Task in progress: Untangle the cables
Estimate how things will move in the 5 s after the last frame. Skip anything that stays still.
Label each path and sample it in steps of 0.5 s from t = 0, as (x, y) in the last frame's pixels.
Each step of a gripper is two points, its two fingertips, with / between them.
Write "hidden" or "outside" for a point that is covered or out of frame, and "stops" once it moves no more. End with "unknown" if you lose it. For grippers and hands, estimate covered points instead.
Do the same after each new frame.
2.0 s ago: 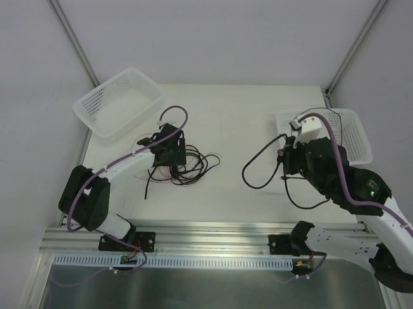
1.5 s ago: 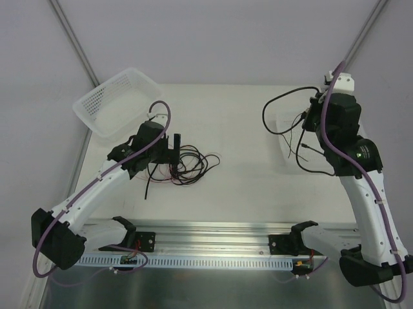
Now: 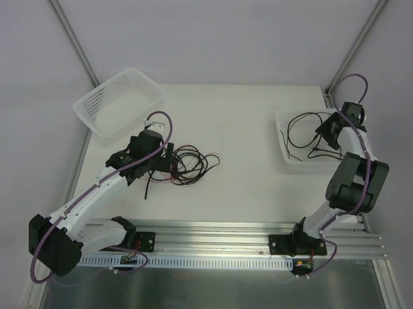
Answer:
long black USB cable: (188, 165) (188, 165) (188, 165) (188, 165) (199, 168) (209, 168) (213, 171) stops
flat black cable: (176, 170) (176, 170) (176, 170) (176, 170) (186, 176) (196, 177) (201, 180) (203, 182) stops
thin red wire: (157, 156) (157, 156) (155, 156) (151, 153) (153, 167) (162, 175) (163, 177) (162, 177) (161, 177) (161, 175) (161, 168)
thin red wire: (181, 169) (181, 169) (181, 169) (181, 169) (190, 176) (197, 178) (200, 181) stops
robot's left gripper: (142, 158)/(166, 163) (145, 159)/(168, 165) (163, 171)/(183, 181) (185, 167)/(195, 177) (204, 162)/(205, 163) (209, 143)/(210, 143) (220, 159)/(230, 161) (170, 159)/(192, 154) (149, 194)/(166, 186) (157, 194)/(163, 191) (161, 185)/(161, 184)
robot's right gripper: (319, 134)/(329, 143) (288, 115)/(306, 124) (238, 170)/(257, 168) (245, 175)/(265, 173) (253, 180)/(272, 178) (240, 181)/(257, 179) (242, 181)/(258, 178) (243, 184)/(260, 181) (241, 185)/(258, 182) (238, 187)/(255, 183) (211, 195)/(228, 188)

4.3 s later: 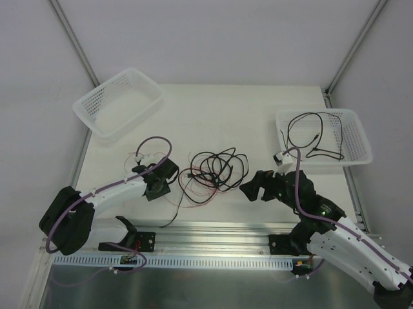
long black USB cable: (215, 173) (215, 173) (216, 173) (226, 171) (240, 170) (245, 171) stops
flat black cable: (203, 182) (203, 183) (204, 184) (214, 182) (226, 181) (230, 182) stops
thin red wire: (161, 177) (161, 170) (161, 164) (156, 149) (140, 139) (135, 147) (163, 154) (147, 133) (139, 129) (140, 133) (140, 133)
thin red wire: (201, 183) (202, 183) (203, 183) (215, 182) (228, 182) stops
robot's left gripper: (154, 195)/(163, 191) (161, 191)/(162, 190) (159, 154)/(159, 154) (133, 117)/(134, 117) (86, 81)/(87, 81) (121, 93)/(122, 93) (147, 105)/(147, 105) (107, 56)/(108, 56) (102, 82)/(110, 81) (103, 112)/(125, 102) (128, 156)/(147, 145)
robot's right gripper: (240, 186)/(257, 183) (221, 196)/(238, 190) (196, 187)/(213, 182) (216, 177)/(227, 179) (234, 177)/(246, 181) (229, 174)/(246, 173) (226, 185)/(243, 177) (233, 190)/(250, 180) (231, 193)/(248, 183) (231, 194)/(247, 184) (235, 198)/(250, 189)

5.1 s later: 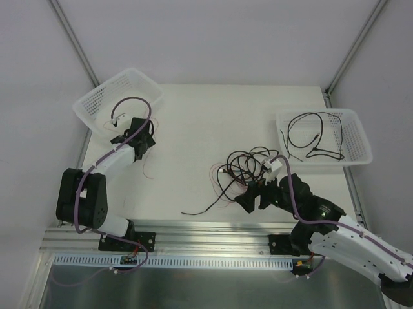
thin red wire: (140, 133) (140, 133) (140, 133) (140, 131) (138, 125) (137, 120) (133, 120) (128, 120) stops
robot's left gripper: (128, 153)/(145, 143) (131, 146)/(140, 136) (134, 140)/(134, 139) (125, 113)/(125, 112) (89, 51)/(90, 50) (100, 96)/(104, 93) (124, 118)/(144, 110) (136, 130)/(153, 125) (138, 117)/(151, 114) (138, 121)/(147, 121) (139, 122)/(142, 122)

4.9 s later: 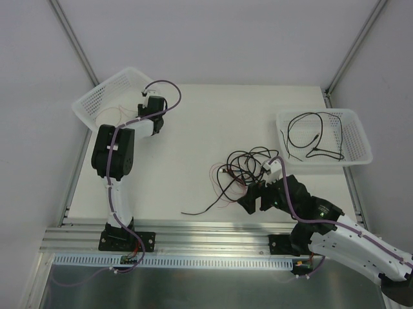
thin red wire: (128, 120) (128, 120) (129, 117) (124, 113) (119, 111) (119, 112) stops
robot's left gripper: (139, 122)/(143, 122) (141, 123)/(141, 123) (141, 111)/(142, 111) (105, 69)/(106, 68) (97, 86)/(98, 85) (99, 119)/(114, 109) (122, 130)/(132, 120) (127, 124)/(134, 117) stops

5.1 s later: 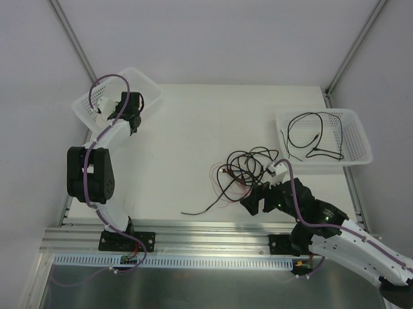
long black USB cable: (245, 171) (245, 171) (245, 171) (245, 171) (245, 171) (245, 171) (245, 171) (245, 171) (245, 171) (237, 172) (209, 157)
flat black cable: (230, 182) (230, 182) (230, 182) (230, 182) (230, 182) (230, 182) (230, 182) (230, 182) (230, 182) (227, 182) (211, 178)
thin red wire: (230, 184) (230, 184) (230, 184) (230, 184) (230, 184) (230, 184) (230, 184) (230, 184) (230, 184) (231, 185) (207, 182)
robot's left gripper: (128, 122)/(130, 116) (129, 121)/(130, 118) (129, 119)/(130, 118) (123, 110)/(124, 110) (113, 91)/(113, 91) (102, 84)/(102, 83) (102, 107)/(117, 92) (131, 114)/(151, 104) (161, 168)/(180, 169) stops
robot's right gripper: (241, 201)/(258, 192) (241, 201)/(258, 192) (242, 201)/(258, 192) (242, 201)/(259, 192) (242, 201)/(259, 192) (241, 201)/(258, 193) (241, 202)/(258, 193) (245, 191)/(265, 187) (257, 171)/(276, 177) (261, 171)/(263, 171) (217, 139)/(217, 139)

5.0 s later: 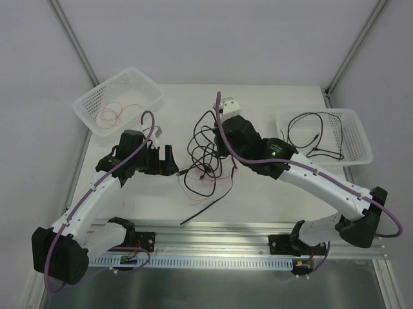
long black USB cable: (205, 154) (211, 162) (227, 171) (230, 173) (233, 174) (233, 174) (233, 174) (232, 174) (231, 173) (229, 173) (224, 175)
flat black cable: (209, 177) (214, 184) (221, 187) (222, 187) (223, 187) (223, 187) (223, 187) (222, 186) stops
thin red wire: (203, 181) (217, 191) (234, 193) (234, 193) (235, 192) (235, 192) (235, 192) (226, 182) (214, 170) (198, 160) (201, 171)
robot's left gripper: (159, 167)/(178, 169) (159, 167)/(179, 169) (166, 175)/(184, 174) (189, 195)/(205, 197) (201, 205)/(214, 209) (186, 205)/(200, 208) (211, 185)/(221, 186) (213, 186)/(214, 186) (167, 131)/(168, 131) (119, 102)/(120, 102) (126, 132)/(126, 132)
robot's right gripper: (216, 139)/(216, 139) (231, 142)/(231, 142) (252, 154)/(252, 154) (267, 163)/(268, 164) (269, 168)/(271, 169) (273, 160)/(276, 161) (269, 160)/(271, 160) (269, 162)/(271, 163) (279, 167)/(281, 167) (278, 171)/(284, 173) (263, 154)/(280, 151)

